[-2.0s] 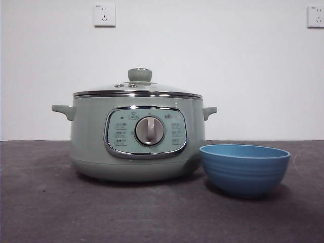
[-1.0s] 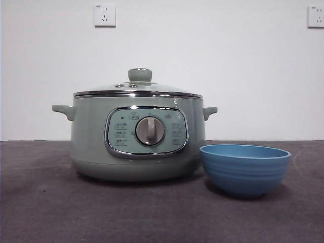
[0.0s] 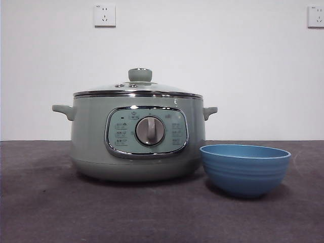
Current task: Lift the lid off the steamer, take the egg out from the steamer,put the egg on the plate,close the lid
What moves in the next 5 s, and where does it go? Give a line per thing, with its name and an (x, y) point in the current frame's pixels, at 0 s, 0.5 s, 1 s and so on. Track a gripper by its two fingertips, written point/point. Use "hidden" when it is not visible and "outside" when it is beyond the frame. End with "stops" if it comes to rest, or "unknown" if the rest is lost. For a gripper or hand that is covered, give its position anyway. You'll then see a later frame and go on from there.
left gripper: outside outside (81, 23)/(106, 1) (122, 49)/(152, 35) (126, 75)/(157, 66) (129, 83)/(158, 80) (133, 79)/(153, 77) (132, 74)/(152, 71) outside outside outside
right gripper: outside outside outside outside outside outside outside outside (217, 5)/(246, 28) (133, 41)/(174, 65) (115, 106)/(155, 113)

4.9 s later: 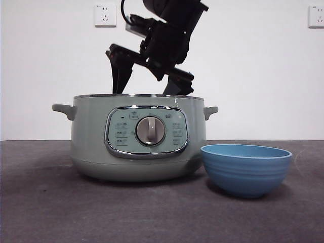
brown egg: hidden hidden hidden hidden (207, 16) (243, 76) (241, 150) hidden hidden hidden hidden
right gripper: (114, 100)/(155, 108) (118, 126)/(155, 129) (131, 116)/(154, 119) (154, 43)/(178, 50) (191, 15)/(219, 20) (225, 78)/(256, 77) (224, 153)/(251, 152) (226, 171)/(249, 171) (225, 173)/(252, 174) (211, 124)/(251, 128) outside

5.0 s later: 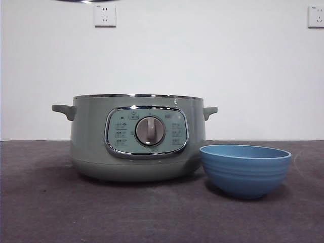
glass lid with green knob: (87, 0) (126, 39) (140, 69) (136, 79) (135, 82) (136, 85) (139, 87) stops
left gripper: outside (130, 33)/(154, 32) (136, 57)/(158, 57) (133, 69)/(155, 69) (131, 74)/(153, 73) (132, 78)/(154, 77) (134, 81)/(156, 80) (134, 82)/(157, 80) (125, 61)/(154, 55) (102, 18)/(134, 11) outside

